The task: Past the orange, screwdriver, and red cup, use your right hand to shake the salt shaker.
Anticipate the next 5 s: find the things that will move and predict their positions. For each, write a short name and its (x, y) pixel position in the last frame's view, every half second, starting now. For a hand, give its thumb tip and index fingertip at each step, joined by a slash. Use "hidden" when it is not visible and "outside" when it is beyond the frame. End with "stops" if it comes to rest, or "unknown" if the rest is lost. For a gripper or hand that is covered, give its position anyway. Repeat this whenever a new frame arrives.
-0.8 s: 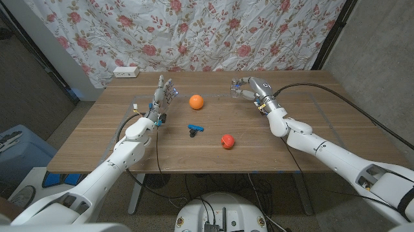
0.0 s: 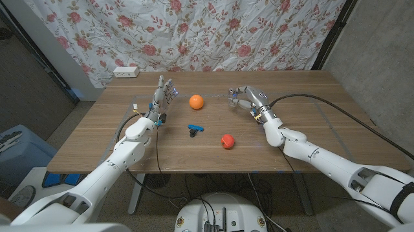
glass salt shaker: (232, 97) (231, 101) (231, 105) stops
right robot hand: (233, 101)/(232, 93) (232, 105)/(231, 96) (232, 108)/(231, 100) (231, 111)/(230, 103) (231, 111)/(229, 104) (230, 112)/(229, 103) (228, 111)/(229, 101) (226, 109)/(229, 97) (225, 106)/(230, 93) (228, 98)/(234, 89) (233, 89)/(238, 84)

